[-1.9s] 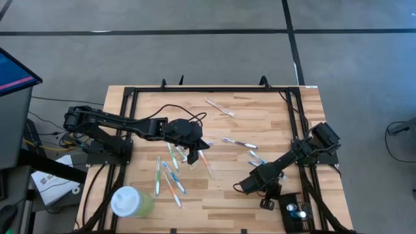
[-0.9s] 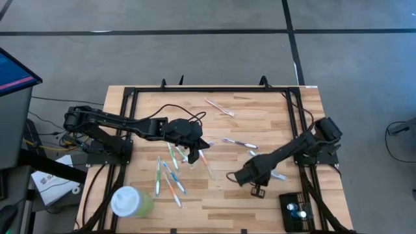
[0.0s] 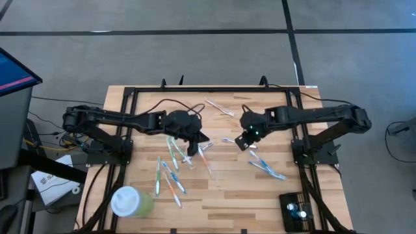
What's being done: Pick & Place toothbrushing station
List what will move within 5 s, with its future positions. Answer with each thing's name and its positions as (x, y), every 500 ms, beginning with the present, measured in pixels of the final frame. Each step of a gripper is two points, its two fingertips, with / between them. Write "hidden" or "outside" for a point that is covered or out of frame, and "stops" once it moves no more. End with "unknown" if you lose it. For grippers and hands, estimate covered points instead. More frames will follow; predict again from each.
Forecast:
robot's left gripper: (209, 138)/(209, 138) (206, 112)/(206, 112) (222, 98)/(222, 98) (218, 98)/(219, 99) (219, 89)/(219, 97) (218, 97)/(219, 104) (216, 98)/(217, 104) (214, 98)/(215, 104) (210, 91)/(212, 96) (201, 92)/(203, 97) (200, 92)/(203, 97)
robot's right gripper: (242, 140)/(242, 140) (239, 125)/(239, 125) (239, 113)/(239, 113) (240, 106)/(240, 106) (235, 104)/(235, 104) (233, 105)/(233, 105) (232, 103)/(232, 103) (226, 104)/(226, 104) (227, 106)/(228, 105) (219, 110)/(222, 107) (225, 111)/(228, 107)

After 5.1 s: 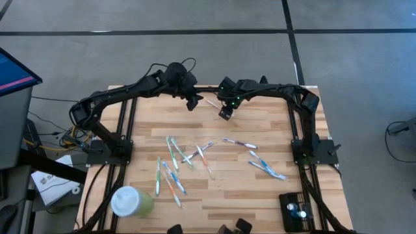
orange and white toothbrush: (219, 108) (220, 108) (221, 109) (222, 108) (224, 109) (224, 118) (222, 126) (222, 127) (222, 127) (221, 127) (221, 121)
robot's left gripper: (200, 93)/(203, 98) (202, 94)/(205, 100) (203, 95)/(205, 100) (204, 97)/(206, 102) (203, 96)/(205, 102) (210, 111)/(210, 117) (213, 121)/(212, 127) (213, 123)/(213, 130) (213, 124)/(213, 127) stops
robot's right gripper: (224, 111)/(227, 107) (223, 115)/(226, 111) (227, 114)/(229, 112) (232, 114)/(232, 114) (234, 111)/(234, 111) (237, 122)/(237, 122) (235, 127)/(235, 127) (234, 127)/(234, 127) (235, 127)/(235, 127) (234, 127)/(234, 125) (224, 110)/(226, 100)

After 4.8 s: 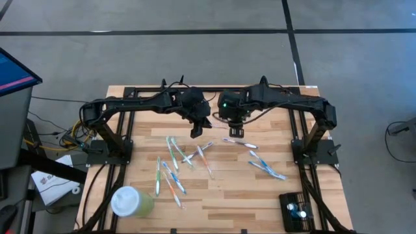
orange and white toothbrush: (221, 127) (221, 110) (220, 93) (200, 74) (181, 62) (183, 66) (186, 69) (189, 71) (193, 72) (194, 73) (196, 78)
robot's left gripper: (211, 126)/(211, 127) (212, 124)/(212, 124) (213, 104)/(213, 104) (193, 83)/(193, 84) (177, 84)/(176, 85) (181, 90)/(181, 91) (182, 91)/(182, 91) (186, 91)/(186, 92) stops
robot's right gripper: (230, 123)/(230, 117) (224, 84)/(229, 72) (238, 58)/(242, 48) (226, 53)/(229, 44) (193, 68)/(195, 60) (191, 74)/(193, 67) (191, 75)/(193, 67) (189, 76)/(191, 68) (190, 75)/(191, 68) (190, 72)/(191, 70) (191, 75)/(191, 74)

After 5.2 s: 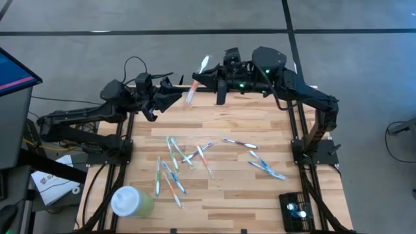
orange and white toothbrush: (197, 81) (216, 109) (240, 143) (261, 167) (275, 183) (282, 198) (282, 195) (285, 197) (289, 203) (291, 210) (291, 211)
robot's left gripper: (185, 88)/(182, 93) (187, 91)/(184, 96) (190, 98)/(189, 102) (198, 116)/(199, 119) (203, 118)/(203, 122) (202, 116)/(202, 119) (202, 117)/(202, 120) (202, 119)/(202, 122) (201, 121)/(202, 124) stops
robot's right gripper: (194, 75)/(195, 75) (213, 107)/(213, 106) (233, 146)/(233, 145) (262, 164)/(262, 163) (269, 185)/(269, 184) (277, 197)/(277, 196) (276, 190)/(276, 190) (281, 194)/(281, 194) (285, 207)/(285, 206) (287, 211)/(287, 210) (286, 218)/(286, 217)

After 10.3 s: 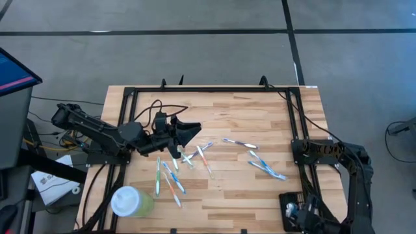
orange and white toothbrush: (290, 212) (291, 210) (293, 203) (303, 203) (311, 203) (319, 203) (317, 208) (312, 215) (308, 220) (306, 218) (304, 216)
robot's left gripper: (201, 124)/(202, 127) (201, 124)/(202, 127) (202, 124)/(203, 128) (211, 133)/(212, 136) stops
robot's right gripper: (286, 216)/(286, 215) (285, 212)/(286, 211) (288, 200)/(288, 199) (298, 208)/(298, 208) (315, 223)/(314, 222) outside outside (323, 230)/(322, 230) (314, 227)/(314, 227) (306, 222)/(306, 222) (308, 221)/(307, 221)

